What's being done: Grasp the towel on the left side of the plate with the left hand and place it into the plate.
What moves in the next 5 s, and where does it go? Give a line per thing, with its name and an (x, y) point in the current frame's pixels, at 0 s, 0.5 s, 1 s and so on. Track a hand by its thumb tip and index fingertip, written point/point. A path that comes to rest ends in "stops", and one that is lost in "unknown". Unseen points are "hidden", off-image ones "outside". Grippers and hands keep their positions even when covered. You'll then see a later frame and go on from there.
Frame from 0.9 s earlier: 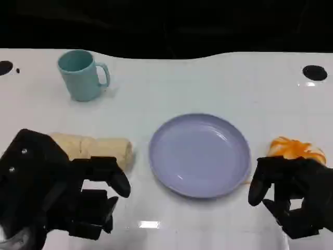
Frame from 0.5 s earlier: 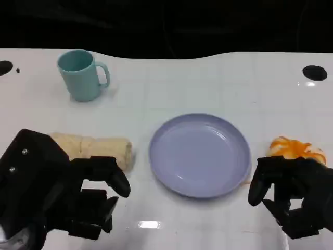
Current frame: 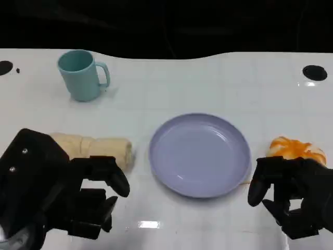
rolled beige towel: (83, 153) (83, 153) (83, 153) (83, 153) (83, 153) (82, 152) (84, 153) (91, 139) (121, 116) (165, 123) (185, 148)
left black robot hand: (117, 197)/(126, 195) (120, 187)/(130, 182) (130, 192)/(134, 139) (102, 174)/(118, 113) (89, 167)/(109, 117) (86, 164)/(103, 134) (91, 165)/(103, 137) (97, 154)/(109, 118) (126, 131)/(139, 91) (167, 138)/(184, 99) (185, 163)/(209, 125)
right black robot hand: (262, 201)/(252, 204) (262, 199)/(252, 203) (261, 199)/(250, 203) (259, 199)/(248, 204) (258, 202)/(247, 206) (257, 202)/(246, 206) (260, 201)/(249, 205) (259, 201)/(248, 206) (257, 202)/(246, 206) stops

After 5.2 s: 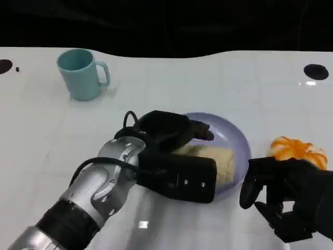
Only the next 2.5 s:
rolled beige towel: (186, 161) (195, 140) stops
left black robot hand: (186, 176)/(213, 137) (184, 166)/(213, 120) (190, 152)/(207, 120) (150, 152)/(166, 153) (135, 172)/(145, 171) (120, 192)/(123, 190)
right black robot hand: (254, 203)/(243, 207) (255, 204)/(245, 208) (255, 204)/(245, 208) (254, 205)/(243, 209) (258, 204)/(248, 208) (262, 203)/(252, 208)

